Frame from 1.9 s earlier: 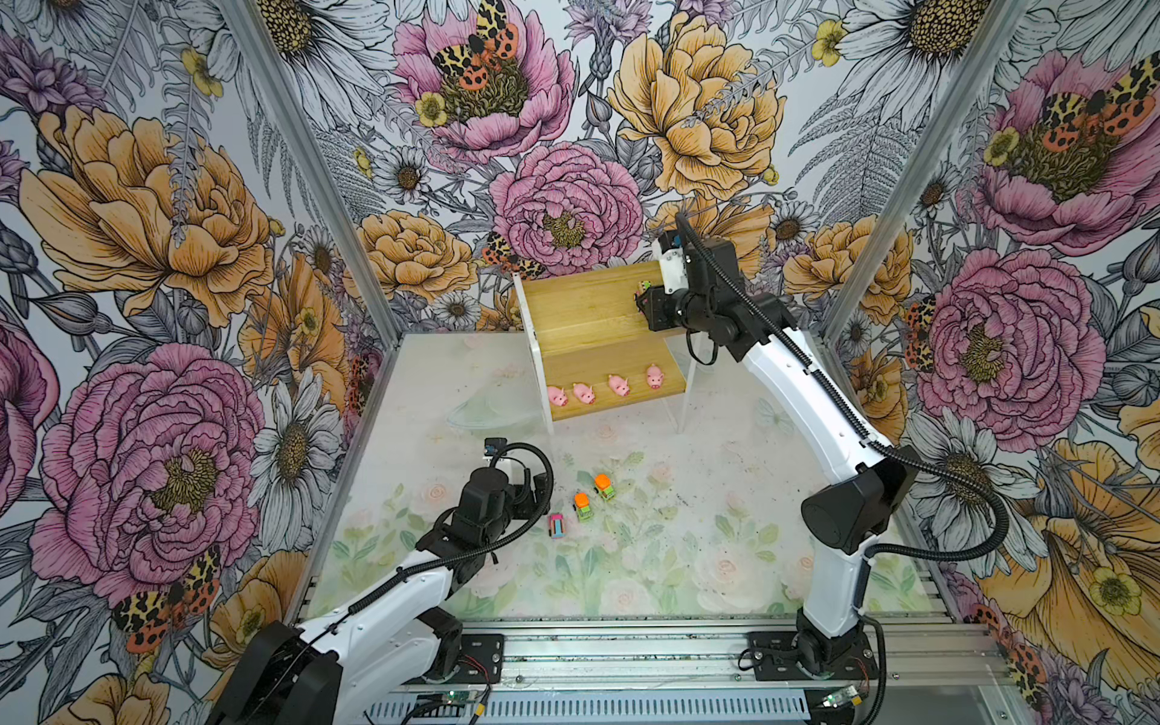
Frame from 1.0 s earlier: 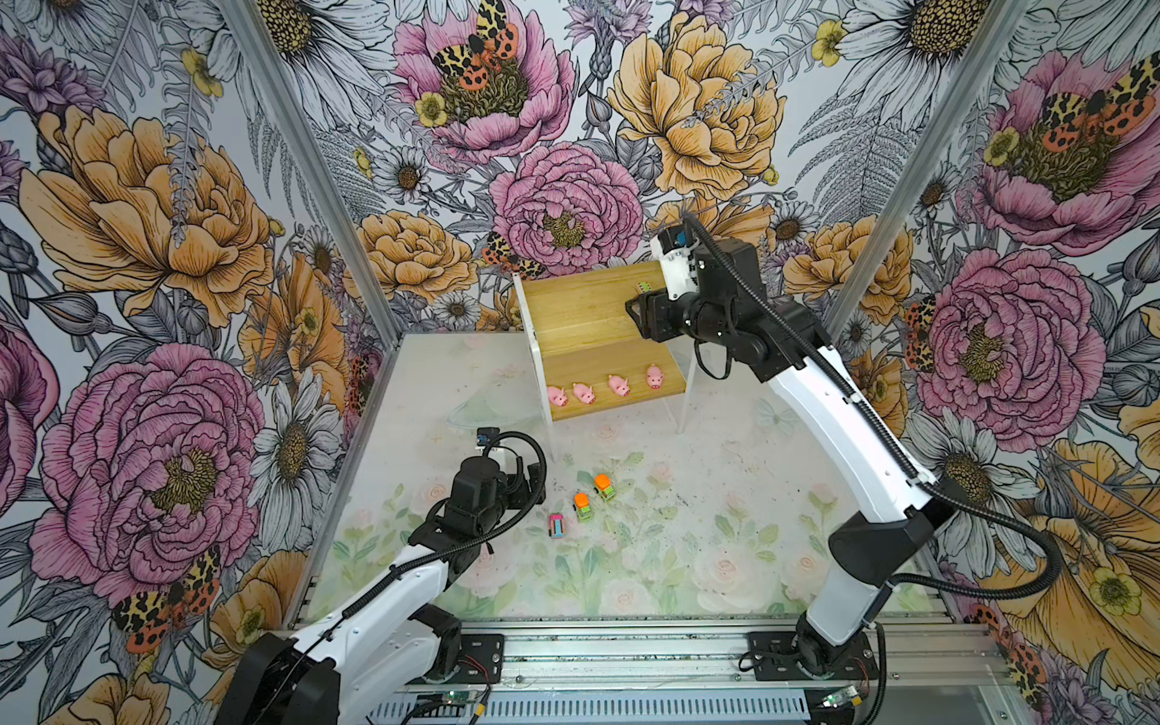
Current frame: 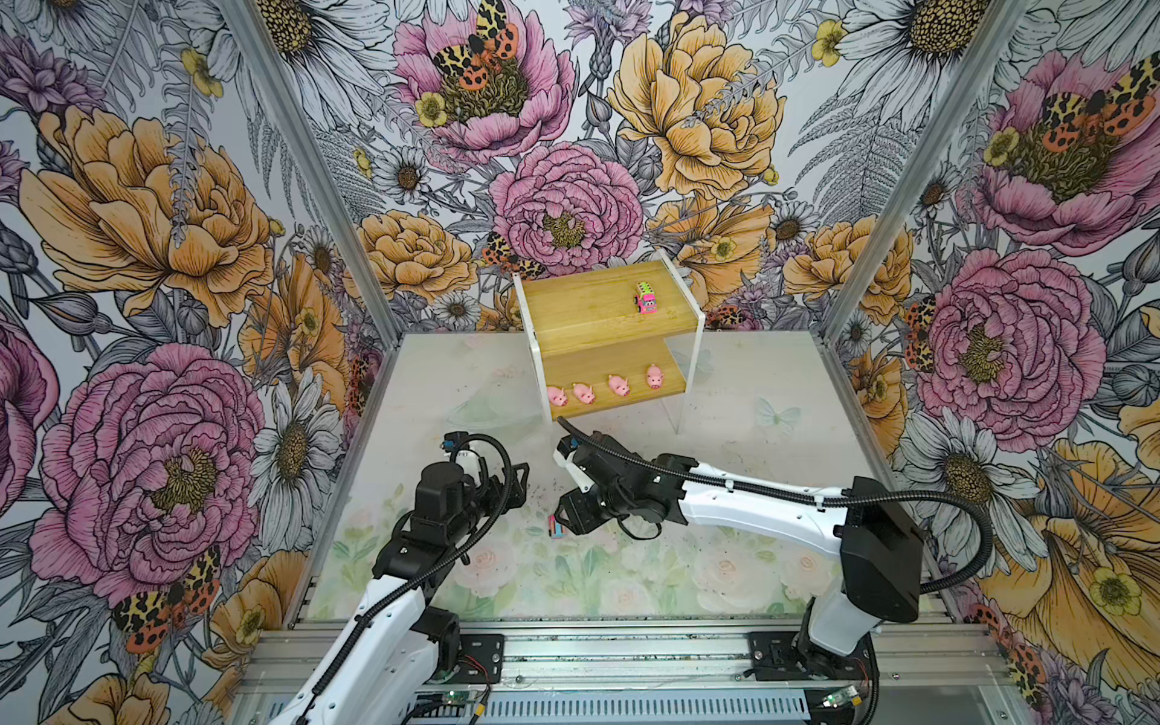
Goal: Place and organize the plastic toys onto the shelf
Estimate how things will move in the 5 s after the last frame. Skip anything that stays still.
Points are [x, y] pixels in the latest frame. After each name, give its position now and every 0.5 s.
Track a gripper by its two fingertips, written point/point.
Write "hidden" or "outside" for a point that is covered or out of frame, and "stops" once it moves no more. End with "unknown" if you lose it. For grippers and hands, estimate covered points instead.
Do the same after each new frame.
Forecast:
pink and blue toy truck: [556, 526] hidden hidden hidden hidden hidden [577, 520] [608, 532] [638, 538] [643, 531] hidden
robot's right gripper: [556, 518]/[574, 508] [542, 532]/[560, 524] [540, 528]/[558, 521] [541, 526]/[561, 518] [545, 528]/[565, 520] [551, 526]/[564, 522] [579, 522]/[587, 517] [614, 540]/[622, 533] [644, 537]/[655, 531] [644, 523]/[669, 511] [633, 552]/[641, 547]

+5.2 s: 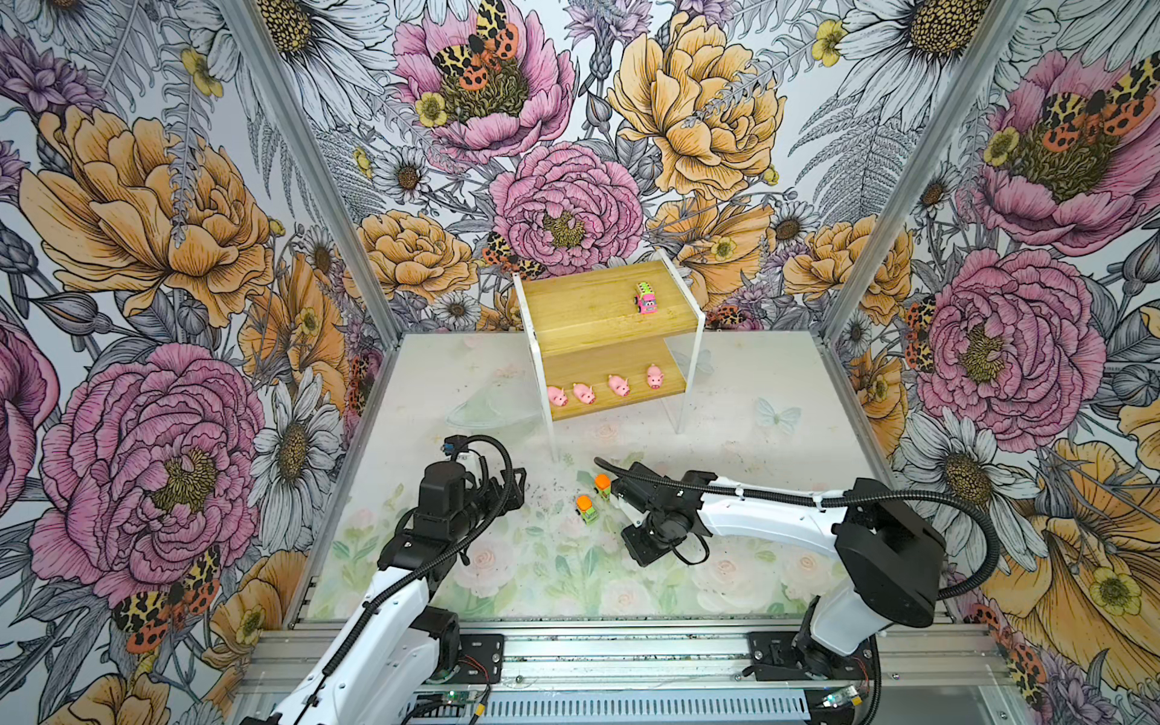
pink and blue toy truck: hidden hidden hidden hidden hidden hidden [693, 495] [674, 486] [665, 488] [664, 503] [660, 515]
robot's right gripper: [632, 555]/[639, 550] [655, 531]/[662, 529] [666, 512]/[688, 510] [656, 512]/[679, 511] [660, 520]/[680, 522] [690, 496]/[716, 503] [690, 485]/[711, 490] [667, 480]/[683, 481] [663, 491]/[675, 492] [654, 515]/[668, 515] [638, 511]/[658, 509]

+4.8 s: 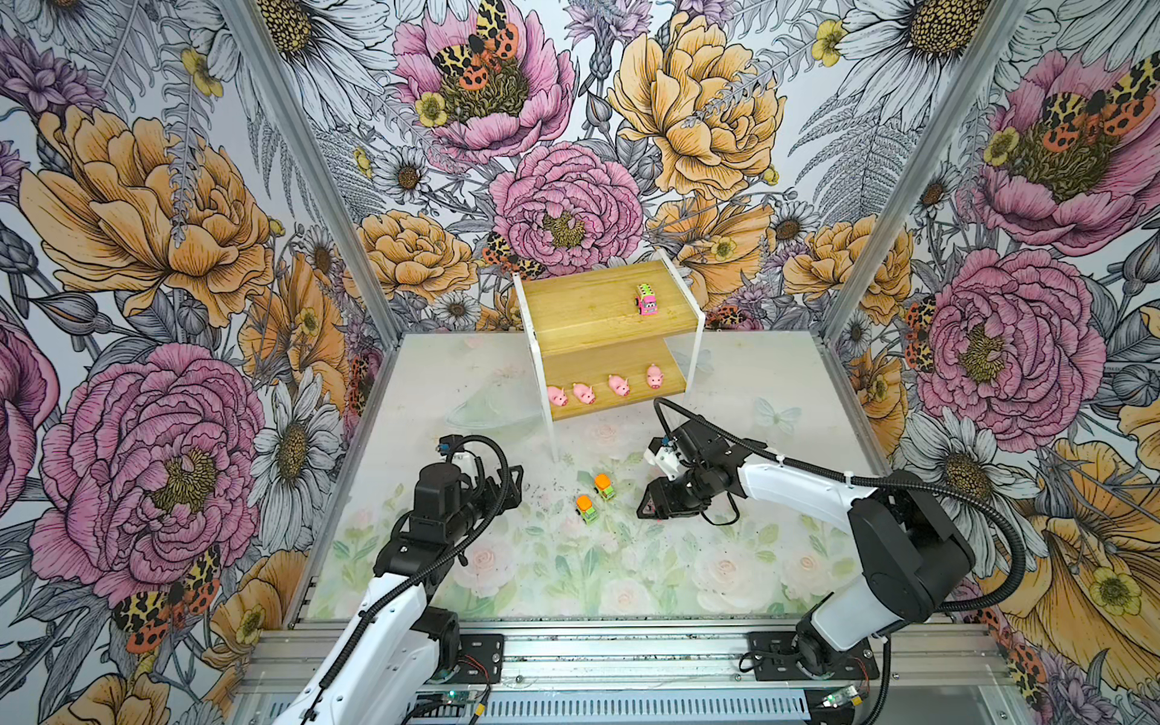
pink and blue toy truck: [656, 509] [667, 524] [672, 529] hidden hidden [669, 513] [654, 423] [643, 337] [634, 318] hidden hidden
robot's right gripper: [639, 514]/[657, 513] [642, 511]/[662, 509] [655, 521]/[676, 518] [661, 529]/[682, 525] [665, 526]/[683, 522] [666, 519]/[676, 517] [645, 436]/[656, 433] [639, 309]/[651, 306] [623, 321]/[635, 316] [623, 297]/[636, 292] [618, 303]/[630, 299]

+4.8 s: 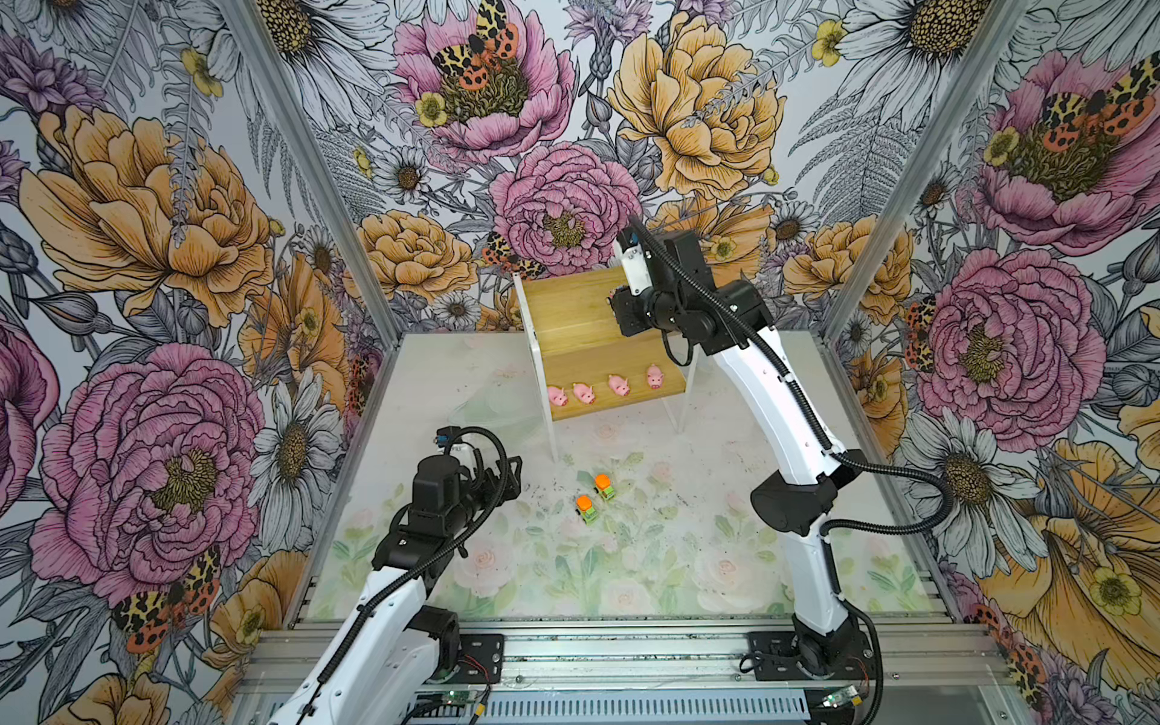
robot's left gripper: [477, 471]/[519, 460] [476, 470]/[518, 460] [476, 472]/[518, 462] [476, 472]/[518, 462] [476, 472]/[518, 461] [475, 472]/[517, 461] [474, 472]/[517, 461] [475, 472]/[518, 461] [485, 474]/[528, 466] [494, 474]/[536, 471] [514, 475]/[554, 480]
robot's right gripper: [616, 302]/[629, 297] [618, 301]/[631, 297] [616, 303]/[628, 300] [609, 306]/[622, 302] [603, 313]/[623, 306] [601, 319]/[631, 307] [654, 393]/[685, 373] [627, 488]/[650, 477] [607, 488]/[628, 478] [594, 500]/[613, 489] [591, 495]/[609, 486]

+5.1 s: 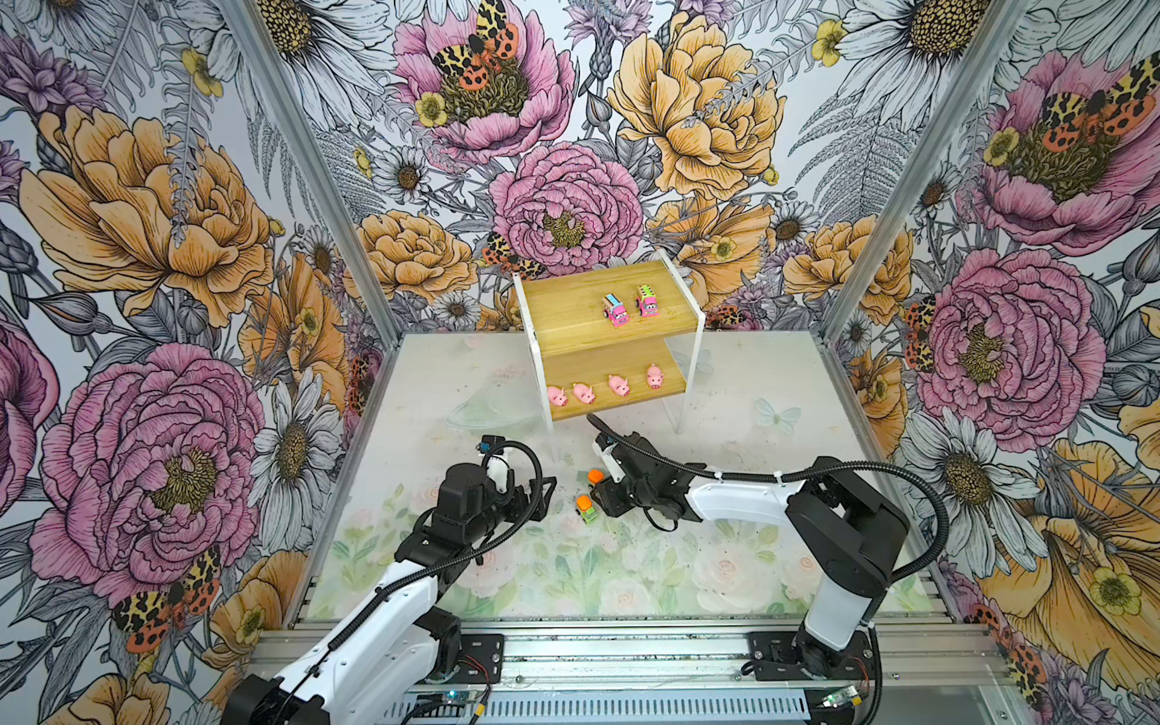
orange and green toy mixer truck: [598, 482] [600, 482] [600, 481] [600, 479] [596, 445] [588, 367] [586, 305] [591, 296] [586, 302] [582, 308] [579, 310]
robot's right gripper: [592, 495]/[610, 485] [594, 491]/[611, 481] [593, 490]/[609, 479] [596, 486]/[605, 480] [595, 464]/[605, 458] [585, 370]/[597, 365] [577, 304]/[592, 301] [589, 301]/[604, 300] [579, 312]/[594, 311] stops

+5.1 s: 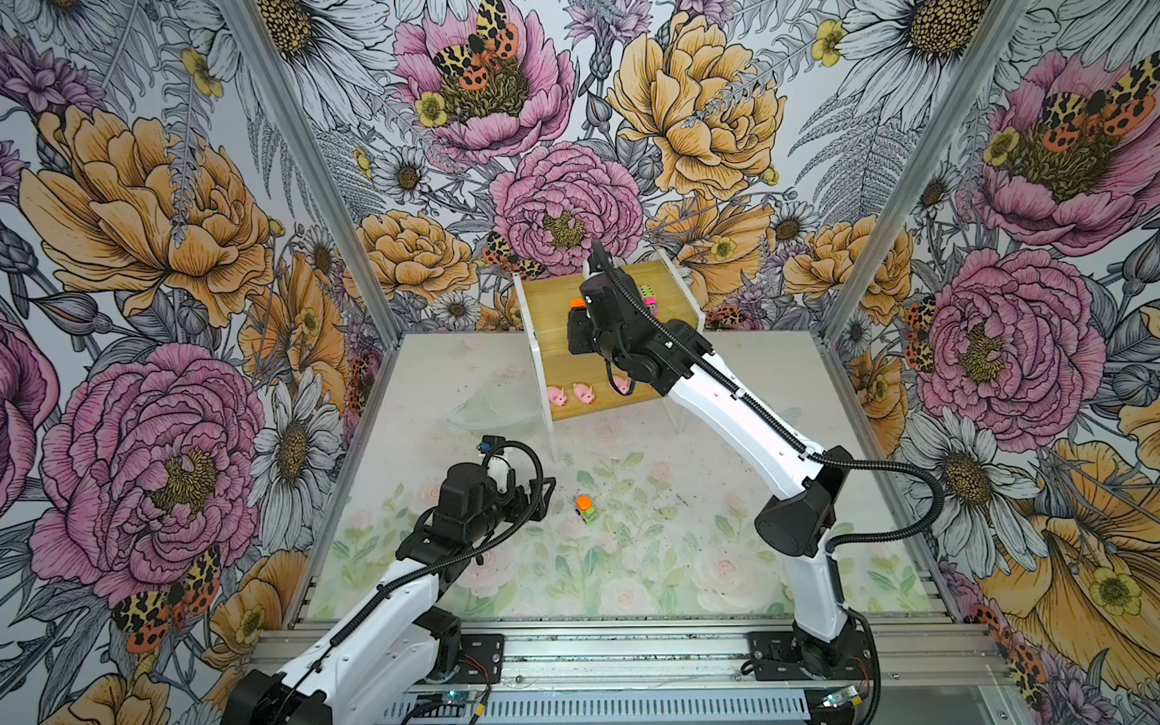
orange and green toy dump truck: [585, 507] [585, 507] [585, 507] [585, 507] [585, 507] [585, 506] [587, 504] [587, 486] [575, 400] [571, 343] [557, 324]
robot's right gripper: [572, 317]/[590, 315] [560, 321]/[590, 317] [605, 355]/[640, 345] [611, 516]/[634, 497] [584, 518]/[606, 501] [577, 517]/[598, 502] [576, 512]/[592, 501] [584, 505]/[593, 499] [566, 403]/[578, 397] [556, 339]/[569, 333] [546, 325]/[560, 319]

